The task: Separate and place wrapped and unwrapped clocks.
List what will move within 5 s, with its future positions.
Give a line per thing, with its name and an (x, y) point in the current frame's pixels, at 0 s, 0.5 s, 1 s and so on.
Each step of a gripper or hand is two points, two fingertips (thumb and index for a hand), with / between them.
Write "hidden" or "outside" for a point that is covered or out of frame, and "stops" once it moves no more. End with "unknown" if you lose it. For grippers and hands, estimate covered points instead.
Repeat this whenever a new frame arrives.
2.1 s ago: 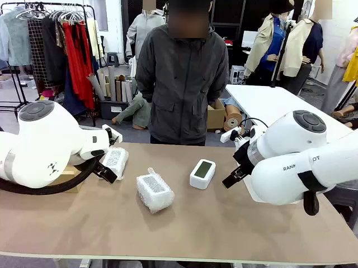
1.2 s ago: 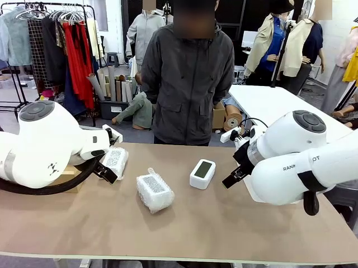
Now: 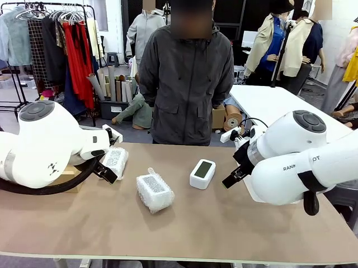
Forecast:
hand on the left: outside outside outside outside (149, 132)/(146, 134) (149, 140)/(147, 141) (149, 141)/(147, 141) (150, 141)/(147, 141) (149, 141)/(146, 142) (142, 142)/(136, 143) (134, 130)/(126, 134)
hand on the right: outside outside outside outside (209, 133)/(210, 136) (209, 141)/(211, 143) (210, 142)/(211, 143) (210, 142)/(211, 143) (210, 142)/(212, 143) (212, 142)/(214, 143) (215, 139)/(216, 141)
robot's left gripper: (113, 182)/(95, 170) (115, 187)/(100, 174) (108, 162)/(100, 148) (102, 147)/(104, 130) (100, 140)/(102, 124) (97, 140)/(100, 125) (87, 136)/(91, 125) (80, 130)/(86, 118) (76, 132)/(84, 119) stops
robot's right gripper: (241, 173)/(224, 186) (231, 178)/(214, 190) (222, 162)/(210, 173) (222, 135)/(216, 145) (223, 131)/(218, 142) (221, 133)/(218, 144) (222, 122)/(225, 136) (231, 117)/(234, 132) (237, 118)/(241, 132) stops

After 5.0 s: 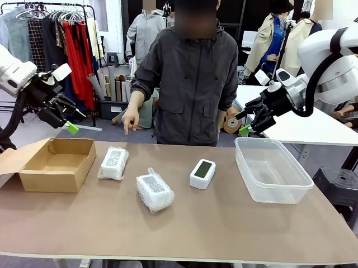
hand on the left: (134, 130)/(126, 134) (133, 134)/(120, 141) (135, 133)/(122, 140) (134, 132)/(122, 139) (134, 131)/(121, 137) (135, 131)/(123, 137) (136, 132)/(123, 138) (137, 130)/(124, 137) stops
robot's left gripper: (76, 132)/(84, 119) (76, 132)/(84, 119) (76, 132)/(84, 119) (76, 132)/(84, 119) (77, 133)/(84, 121) (92, 125)/(83, 117) (110, 130)/(92, 123) (114, 136)/(97, 128) (113, 137)/(95, 129) (123, 147)/(103, 142) (124, 151)/(104, 148)

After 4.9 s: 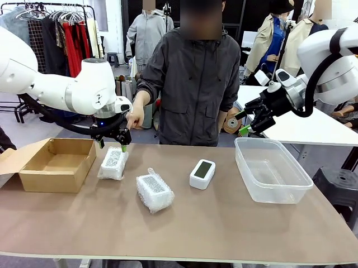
bubble-wrapped white clock: (114, 163) (114, 163) (114, 163) (114, 163) (113, 163) (111, 156) (110, 133) (109, 103) (108, 86) stops
hand on the left: (138, 128)/(125, 135) (138, 128)/(125, 135) (138, 129)/(125, 136) (138, 130)/(125, 137) (138, 129)/(125, 136) (145, 129)/(135, 133) (154, 130)/(148, 130) outside outside outside outside
robot's left gripper: (124, 151)/(104, 147) (124, 155)/(104, 152) (124, 161)/(104, 158) (124, 164)/(104, 161) (122, 166)/(104, 163) (120, 163)/(104, 160) (121, 129)/(105, 126) (119, 99)/(102, 96) (119, 88)/(102, 84) stops

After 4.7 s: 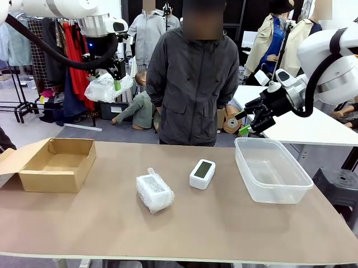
bubble-wrapped white clock: (109, 87) (107, 88) (106, 89) (104, 89) (71, 101) (48, 120) (43, 134) (45, 138) (46, 142) (46, 148) (46, 154)
robot's left gripper: (118, 89)/(101, 86) (118, 89)/(101, 86) (118, 89)/(101, 86) (114, 91)/(97, 87) (82, 102)/(63, 100) (59, 118)/(36, 118) (55, 138)/(32, 140) (57, 138)/(35, 141) (59, 141)/(37, 141) (57, 150)/(37, 148) (57, 155)/(37, 151)

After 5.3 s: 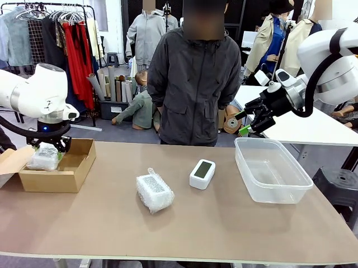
bubble-wrapped white clock: (46, 156) (48, 159) (49, 160) (53, 163) stops
robot's left gripper: (58, 158)/(38, 154) (59, 162)/(40, 157) (60, 164)/(41, 159) (63, 159)/(40, 153) (68, 150)/(44, 144) (68, 151)/(44, 145) (68, 151)/(44, 145) (68, 151)/(44, 145) (70, 150)/(47, 145) (83, 134)/(69, 131) (83, 109)/(82, 105)

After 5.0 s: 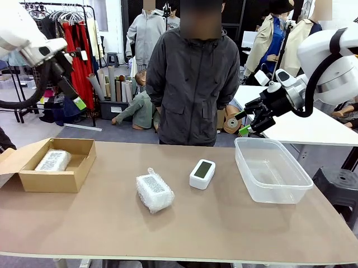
hand on the left: outside outside outside outside outside outside (149, 142)/(143, 143) (142, 133)/(138, 134) (153, 132)/(148, 138) (158, 145)/(151, 158) (159, 144)/(151, 156)
robot's left gripper: (83, 109)/(82, 105) (79, 105)/(84, 98) (81, 104)/(85, 97) (81, 90)/(86, 80) (77, 93)/(82, 82) (77, 94)/(82, 82) (77, 94)/(82, 82) (77, 94)/(82, 82) (77, 94)/(82, 82) (77, 94)/(82, 82) (80, 102)/(84, 92)

